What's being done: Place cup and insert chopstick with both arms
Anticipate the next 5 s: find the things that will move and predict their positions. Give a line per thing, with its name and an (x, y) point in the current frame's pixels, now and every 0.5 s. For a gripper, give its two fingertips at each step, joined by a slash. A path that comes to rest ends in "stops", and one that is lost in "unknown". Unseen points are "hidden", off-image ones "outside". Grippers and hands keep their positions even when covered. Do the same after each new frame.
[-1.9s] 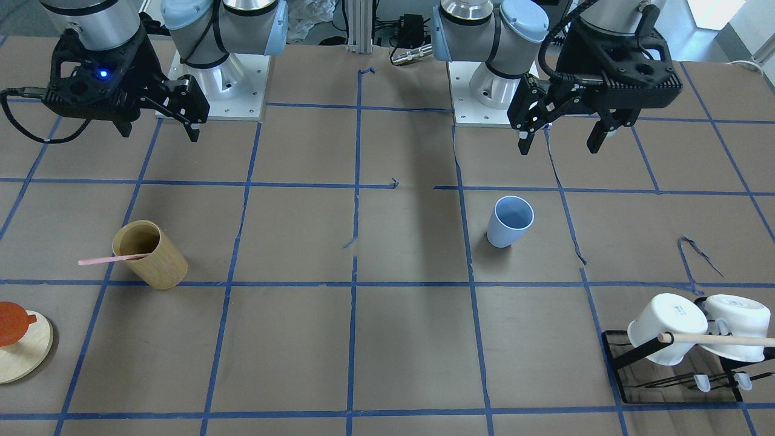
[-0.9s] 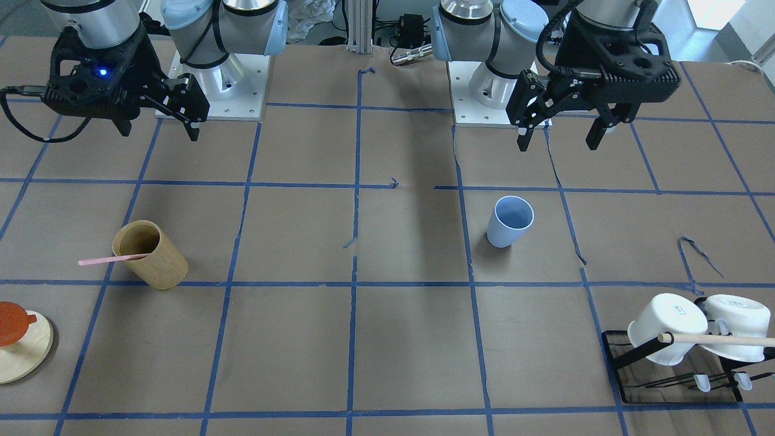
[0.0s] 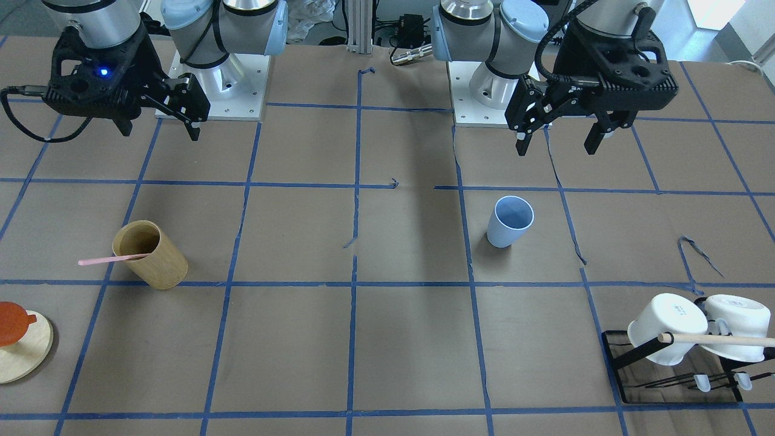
light blue cup: (510, 222) (510, 222) (510, 222) (510, 222) (510, 222) (510, 222) (495, 224) (478, 227) (451, 233) (398, 247) (361, 259)
pink chopstick: (124, 258) (124, 258) (124, 258) (124, 258) (124, 258) (124, 258) (124, 258) (124, 257) (118, 255) (99, 251) (97, 243)
robot's left gripper: (585, 150)/(523, 152) (586, 151)/(523, 152) (585, 153)/(523, 154) (594, 162)/(535, 164) (582, 189)/(533, 190) (560, 202)/(520, 204) (539, 210)/(506, 212) (520, 222)/(517, 222) (460, 220)/(458, 221) (386, 228)/(384, 229) (379, 251)/(377, 251)
robot's right gripper: (194, 136)/(131, 131) (193, 135)/(131, 130) (190, 140)/(128, 135) (180, 151)/(118, 144) (140, 213)/(83, 201) (124, 245)/(75, 232) (111, 263)/(83, 255) (100, 265)/(90, 262) (90, 264)/(86, 262) (63, 261)/(58, 260) (59, 239)/(52, 237)

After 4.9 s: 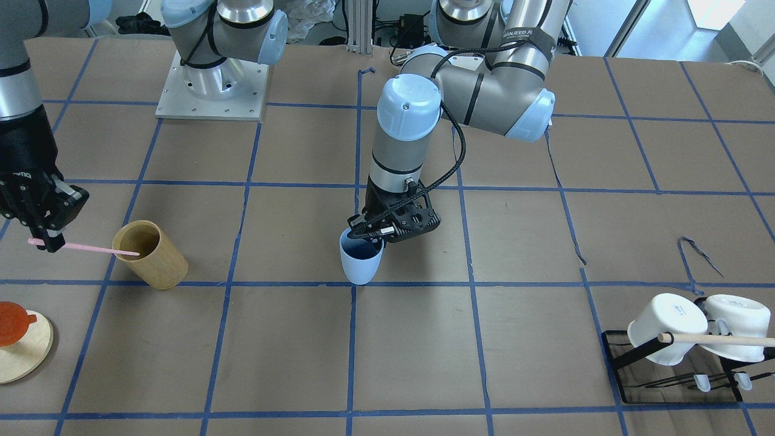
pink chopstick: (85, 247) (128, 233) (169, 226) (221, 231) (288, 242) (322, 255) (343, 269) (355, 277) stops
robot's left gripper: (379, 247)/(377, 248) (376, 253)/(373, 254) (412, 246)/(379, 255) (537, 193)/(480, 198) (619, 142)/(557, 144) (621, 132)/(559, 134) stops
robot's right gripper: (54, 245)/(48, 243) (100, 224)/(93, 224) (150, 217)/(143, 216) (245, 227)/(238, 226) (312, 235)/(306, 234) (338, 237)/(332, 236) (346, 241)/(334, 239) (361, 229)/(308, 219) (307, 209)/(239, 194) (252, 204)/(187, 193) (197, 185)/(135, 172)

